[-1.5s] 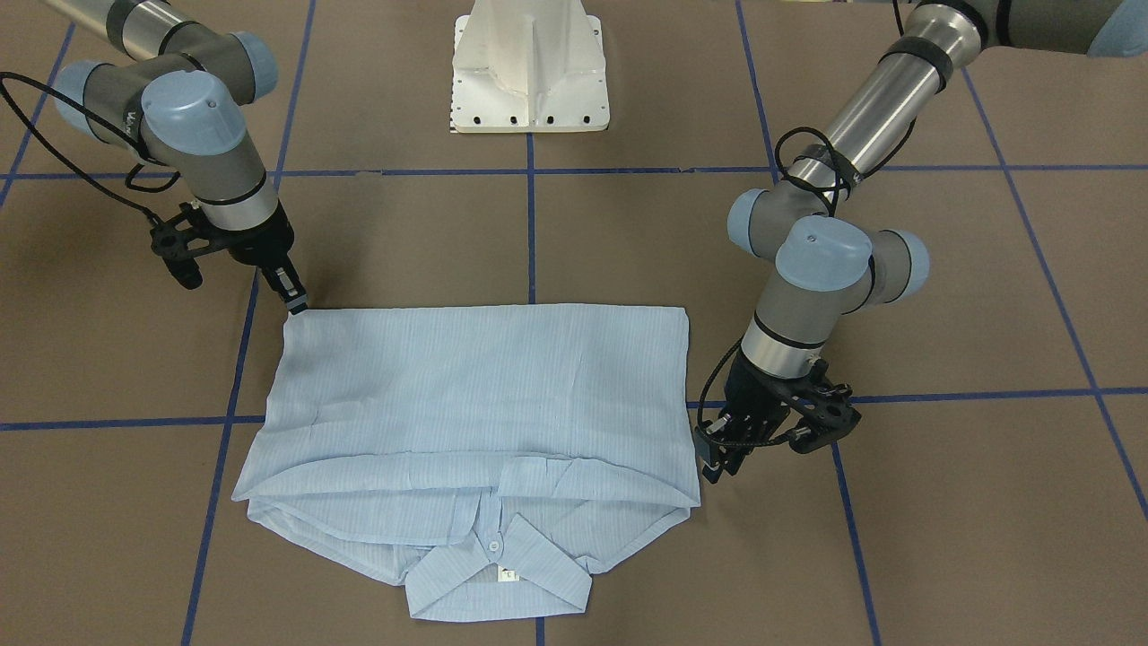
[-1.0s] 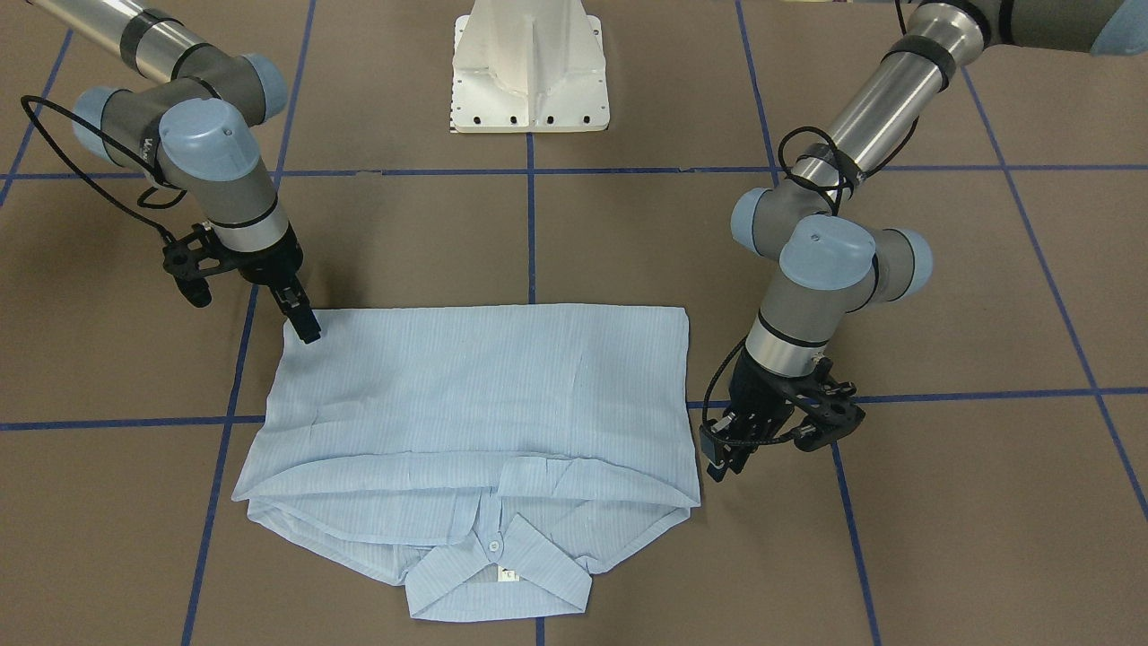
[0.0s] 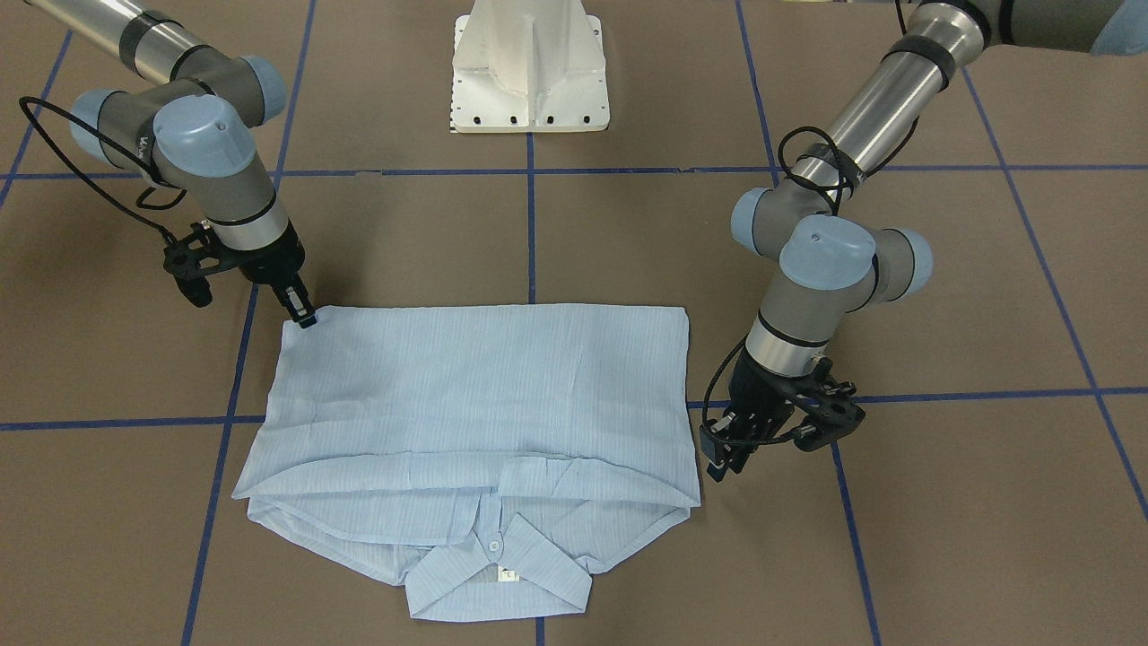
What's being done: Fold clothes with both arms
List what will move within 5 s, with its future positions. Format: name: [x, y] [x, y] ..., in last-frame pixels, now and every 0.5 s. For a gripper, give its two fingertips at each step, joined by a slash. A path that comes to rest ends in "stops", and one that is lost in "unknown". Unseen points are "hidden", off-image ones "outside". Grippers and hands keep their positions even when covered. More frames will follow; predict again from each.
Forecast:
light blue shirt: [477, 445] [442, 385] [407, 325] [399, 296] [399, 274] [398, 252] [398, 248] [413, 263] [433, 284] [456, 309] [487, 347]
robot's left gripper: [731, 471]/[713, 478] [729, 470]/[711, 477] [692, 414]/[673, 419] [644, 310]/[624, 314] [611, 242]/[574, 255] [601, 230]/[567, 243] [597, 243]/[567, 255] [593, 258]/[578, 264] [603, 286]/[602, 287] [640, 429]/[640, 429] [646, 523]/[646, 523]
robot's right gripper: [309, 323]/[308, 323] [289, 285]/[289, 285] [310, 146]/[310, 146] [343, 62]/[335, 54] [337, 146]/[306, 108] [308, 250]/[268, 216] [288, 278]/[247, 244] stops

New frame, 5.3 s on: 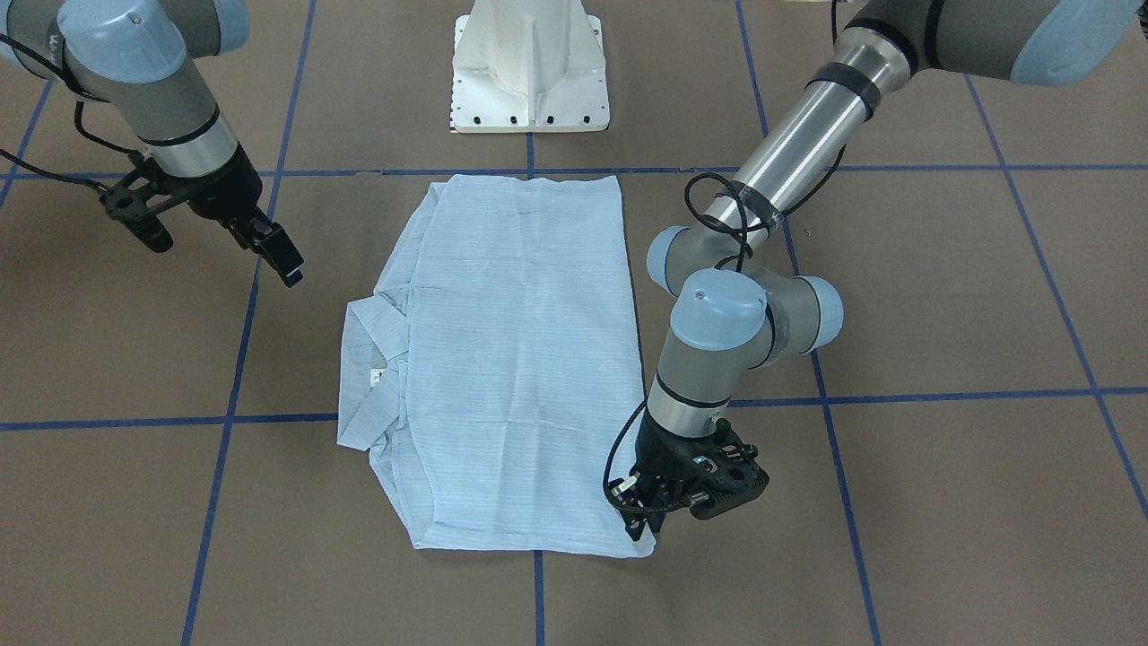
robot's left gripper: [643, 531]/[638, 533] [656, 503]/[623, 513] [690, 453]/[659, 459] [721, 377]/[690, 379] [766, 296]/[738, 296] [782, 264]/[753, 262] stops
robot's right gripper: [296, 281]/[255, 247] [339, 274]/[295, 244] [368, 265]/[322, 238] [405, 247]/[360, 221] [431, 233]/[390, 207] [448, 221]/[415, 192] [460, 206]/[432, 176] stops

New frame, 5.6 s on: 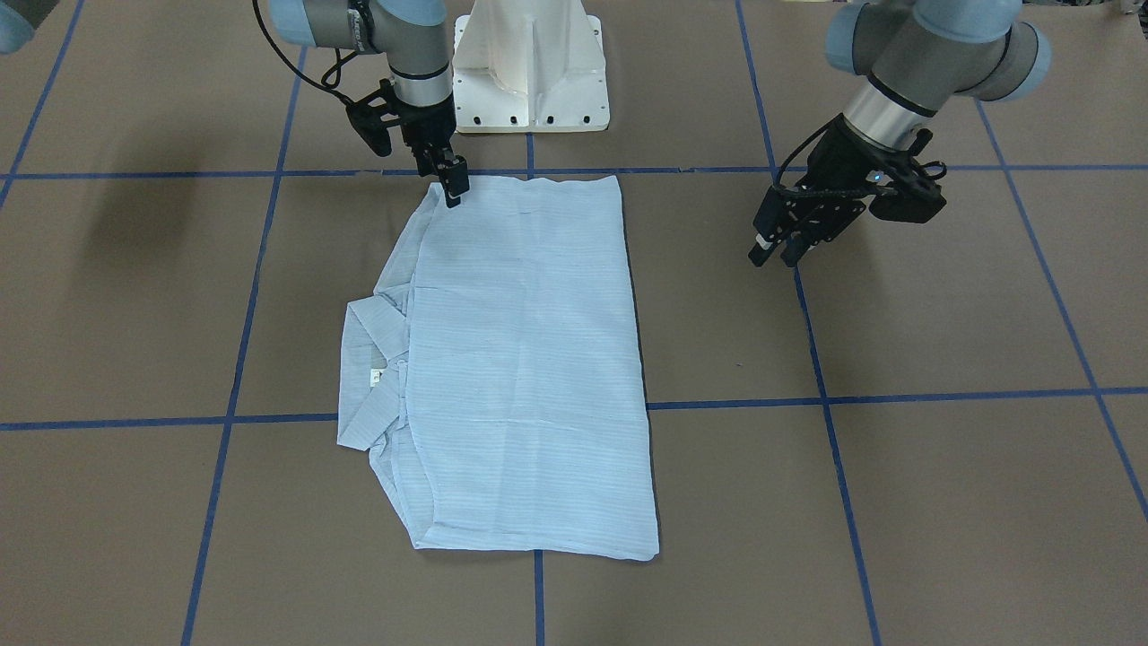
light blue shirt: [508, 371] [508, 371] [508, 371] [507, 370] [506, 368] [506, 366] [506, 366] [506, 366] [502, 344] [497, 308] [494, 308]
robot's left gripper: [784, 265]/[754, 264] [784, 264]/[754, 263] [783, 263]/[753, 262] [760, 256]/[731, 257] [668, 205]/[645, 211] [624, 165]/[602, 172] [616, 176]/[596, 183] [605, 188]/[585, 195] [594, 191]/[592, 192] [584, 140]/[583, 140] [578, 84]/[578, 84]
robot's right gripper: [453, 206]/[428, 177] [453, 203]/[430, 178] [450, 197]/[443, 189] [445, 193]/[445, 193] [438, 181]/[438, 181] [435, 178]/[435, 178] [434, 178]/[434, 178] [434, 178]/[434, 178] [434, 177]/[434, 177] [428, 134]/[428, 134] [411, 88]/[411, 88]

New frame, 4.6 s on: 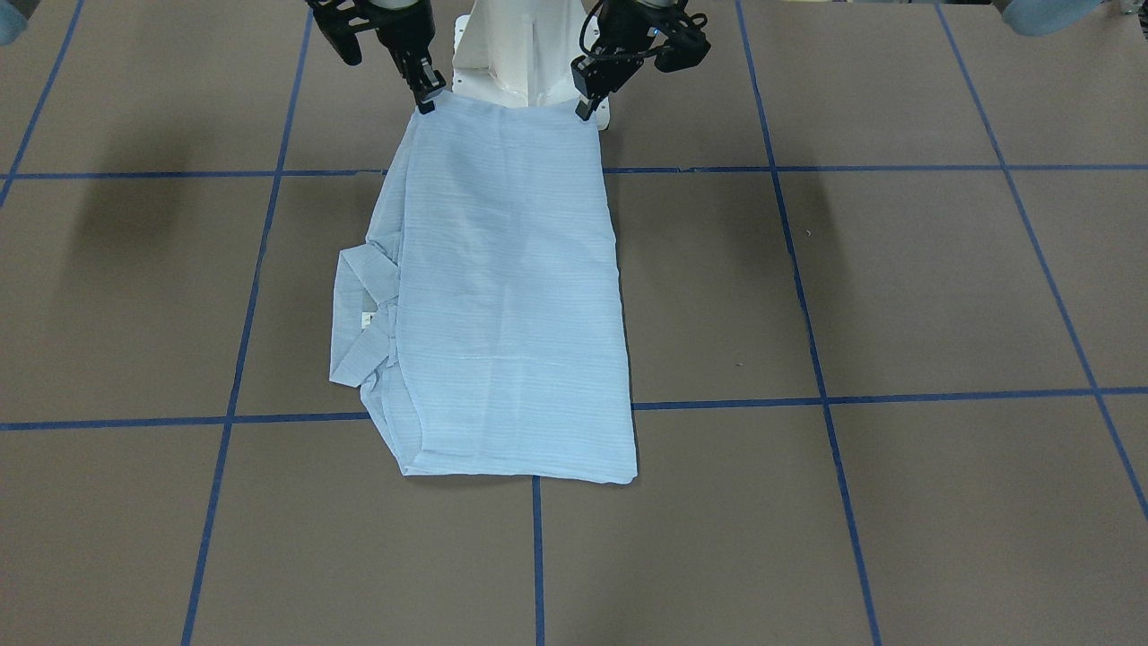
light blue shirt: [495, 298] [494, 312] [492, 326] [491, 338] [491, 347] [490, 352] stops
robot's left gripper: [582, 117]/[581, 117] [579, 94]/[579, 94] [595, 213]/[595, 213] [590, 334]/[589, 334] [609, 405]/[609, 405] [618, 428]/[617, 428] [656, 442]/[627, 451] [711, 404]/[677, 406] [859, 328]/[823, 320] [1038, 267]/[972, 247] outside/[1111, 208]
robot's right gripper: [427, 110]/[427, 110] [402, 100]/[402, 100] [396, 216]/[396, 216] [399, 327]/[399, 327] [411, 407]/[411, 407] [415, 441]/[411, 435] [406, 486]/[369, 443] [325, 488]/[273, 446] [144, 447]/[78, 424] outside outside

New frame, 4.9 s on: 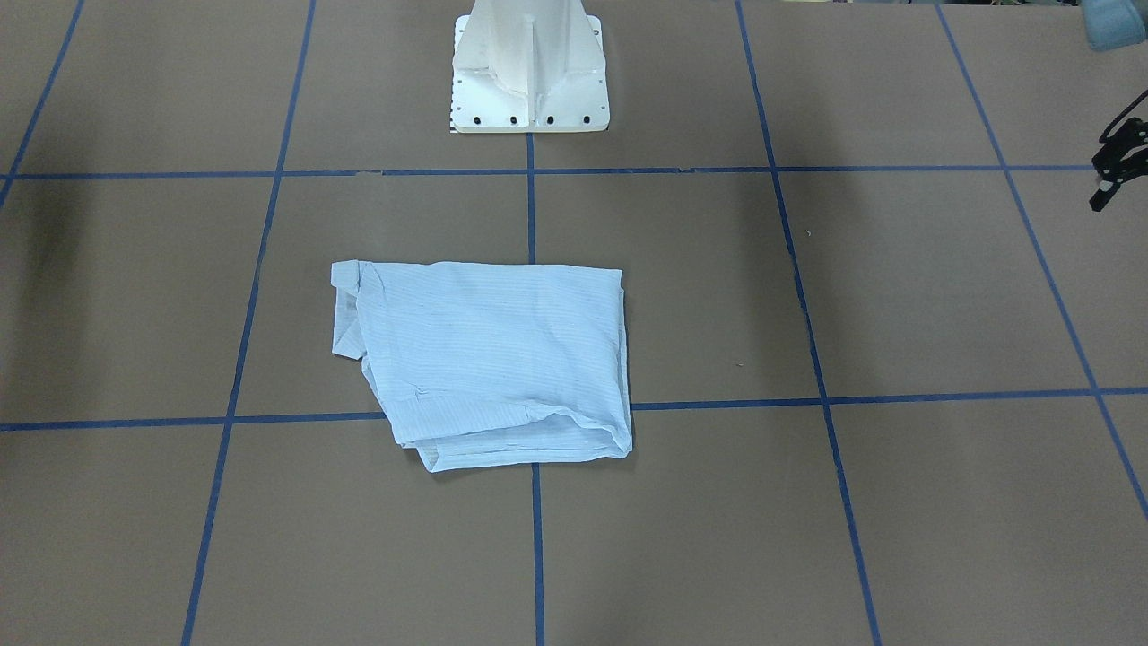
robot's left gripper: outside/[1093, 211] outside outside stops

